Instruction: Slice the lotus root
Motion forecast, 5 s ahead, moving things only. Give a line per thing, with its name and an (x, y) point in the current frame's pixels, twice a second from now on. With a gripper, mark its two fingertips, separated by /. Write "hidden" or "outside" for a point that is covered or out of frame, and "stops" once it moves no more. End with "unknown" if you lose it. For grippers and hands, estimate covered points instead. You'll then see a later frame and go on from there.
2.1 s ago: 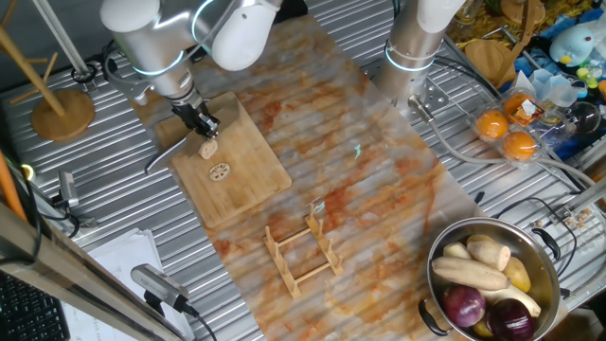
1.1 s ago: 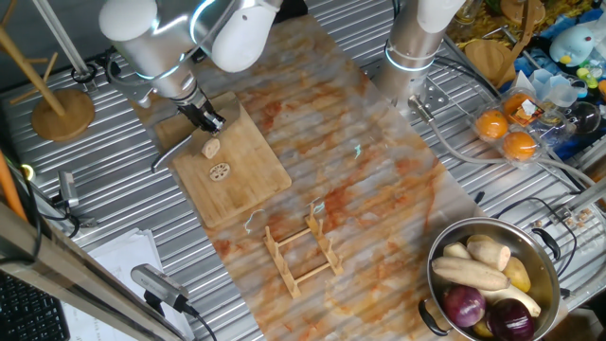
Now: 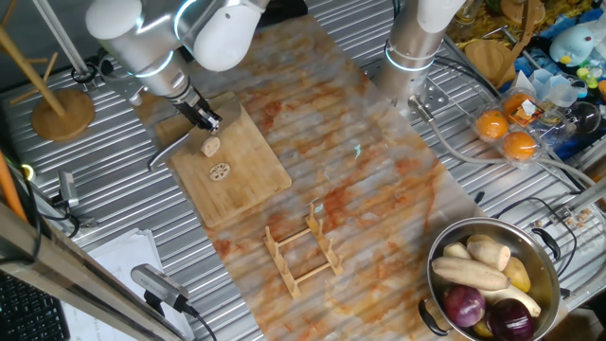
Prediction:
steel kitchen knife: (203, 132) (203, 132) (196, 131) (193, 137) (196, 140) (194, 142) stops
lotus root chunk: (210, 146) (210, 146) (206, 147) (204, 150) (203, 153) (202, 153) (200, 153) (198, 155) (199, 157) stops
gripper: (214, 131)/(213, 131) (214, 133)/(213, 133) (211, 131)/(211, 131) (207, 134)/(207, 134) (208, 142)/(207, 142) (207, 138)/(206, 138) (205, 139)/(205, 139) stops

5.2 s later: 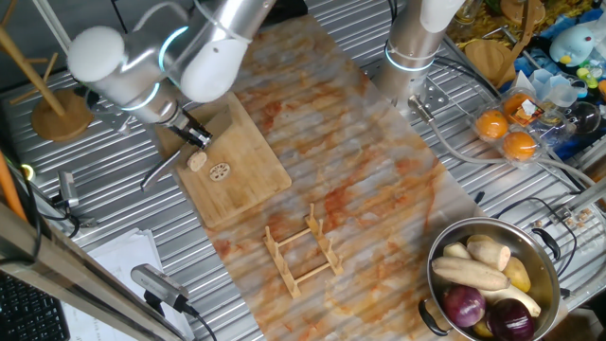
steel kitchen knife: (193, 145) (191, 136) (189, 129) (192, 128) (195, 136) (201, 142) (203, 144) (215, 154) (231, 166) (246, 177) (256, 185)
gripper: (205, 143)/(205, 143) (203, 133)/(203, 133) (202, 131)/(201, 130) (208, 126)/(207, 126) (210, 136)/(210, 136) (221, 140)/(220, 140) (220, 141)/(219, 140) (220, 140)/(220, 140) (236, 146)/(236, 146) (268, 174)/(268, 173) (278, 183)/(278, 183)

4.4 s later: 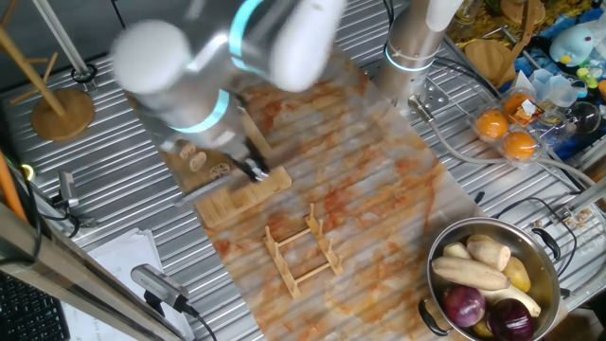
steel kitchen knife: (244, 175) (254, 183) (264, 191) (275, 202) (282, 210) (282, 214) (284, 222) (285, 223) stops
gripper: (265, 172)/(265, 171) (278, 183)/(278, 183) (280, 182)/(280, 182) (294, 197)/(293, 197) (300, 206)/(300, 206) (300, 210)/(300, 209) (300, 217)/(299, 216) (300, 220)/(299, 220) (300, 222)/(300, 222) stops

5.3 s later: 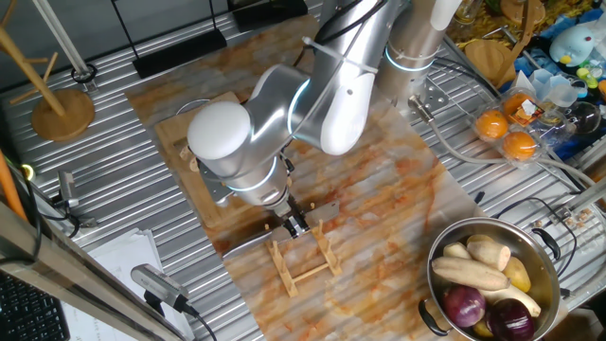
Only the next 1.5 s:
gripper: (301, 226)/(301, 225) (297, 230)/(291, 220) (275, 210)/(267, 199) (252, 174)/(250, 171)

